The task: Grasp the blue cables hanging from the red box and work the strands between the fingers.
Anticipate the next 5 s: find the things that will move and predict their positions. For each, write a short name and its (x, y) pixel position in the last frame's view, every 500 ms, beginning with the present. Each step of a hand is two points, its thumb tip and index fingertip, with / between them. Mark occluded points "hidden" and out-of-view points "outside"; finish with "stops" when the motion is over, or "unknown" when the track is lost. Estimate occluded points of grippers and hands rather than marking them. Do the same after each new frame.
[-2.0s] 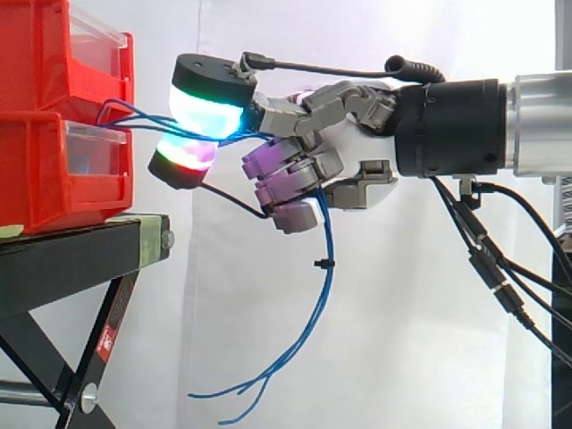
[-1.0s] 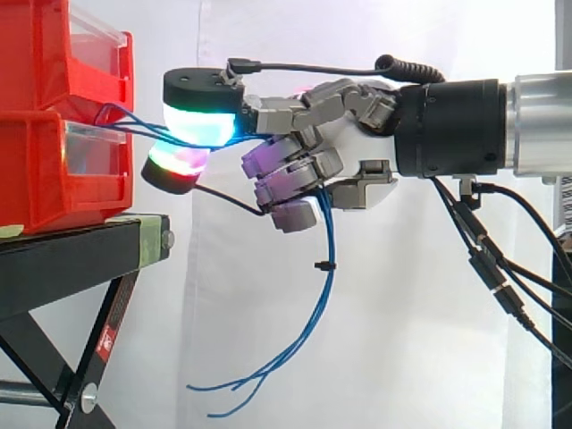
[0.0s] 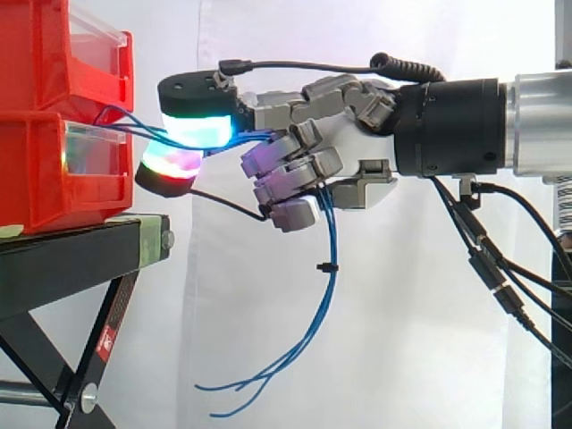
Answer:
blue cable bundle: (254, 248) (253, 248) (253, 248) (252, 248) (251, 248) (252, 248) (240, 239) (243, 237) (246, 234) (249, 232) (249, 230)
five-fingered robot hand: (183, 141)/(170, 148) (182, 142)/(170, 149) (182, 143)/(170, 149) (182, 142)/(171, 149) (183, 136)/(174, 145) (186, 116)/(183, 126) (181, 124)/(177, 131) (181, 122)/(171, 120) (180, 120)/(166, 110) (180, 118)/(160, 99) (186, 117)/(176, 90)

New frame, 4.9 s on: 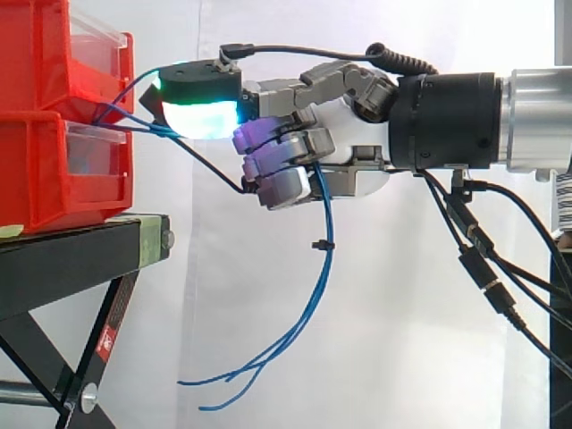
five-fingered robot hand: (184, 128)/(174, 92) (191, 73)/(181, 84) (194, 52)/(185, 81) (194, 50)/(190, 81) (193, 45)/(188, 82) (189, 50)/(187, 85) (183, 60)/(188, 89) (179, 62)/(190, 91) (192, 31)/(178, 90) (187, 59)/(190, 90) (188, 56)/(190, 89)

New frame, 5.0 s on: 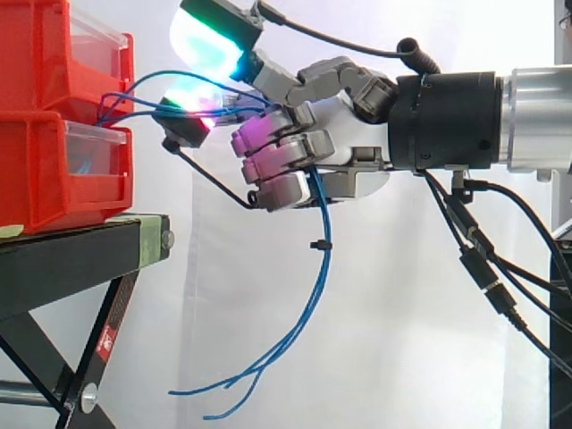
five-fingered robot hand: (188, 56)/(190, 89) (195, 46)/(184, 95) (191, 64)/(196, 90) (191, 58)/(198, 88) (191, 51)/(200, 86) stops

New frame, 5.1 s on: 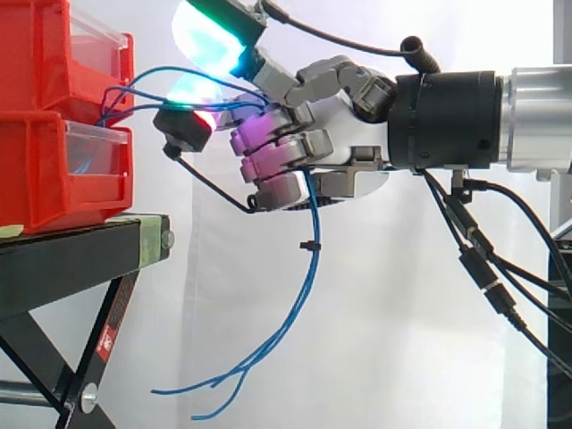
blue cable bundle: (239, 227) (237, 227) (238, 227) (239, 228) (237, 228) (238, 228) (238, 229) (239, 232) (241, 235) (244, 239) (247, 244)
five-fingered robot hand: (189, 51)/(192, 86) (193, 33)/(189, 90) (186, 42)/(194, 88) (192, 43)/(200, 86) (190, 62)/(196, 91) (187, 63)/(194, 90) (179, 67)/(194, 92) (178, 71)/(195, 96) (176, 76)/(196, 99) (178, 83)/(198, 105) (179, 91)/(200, 113)

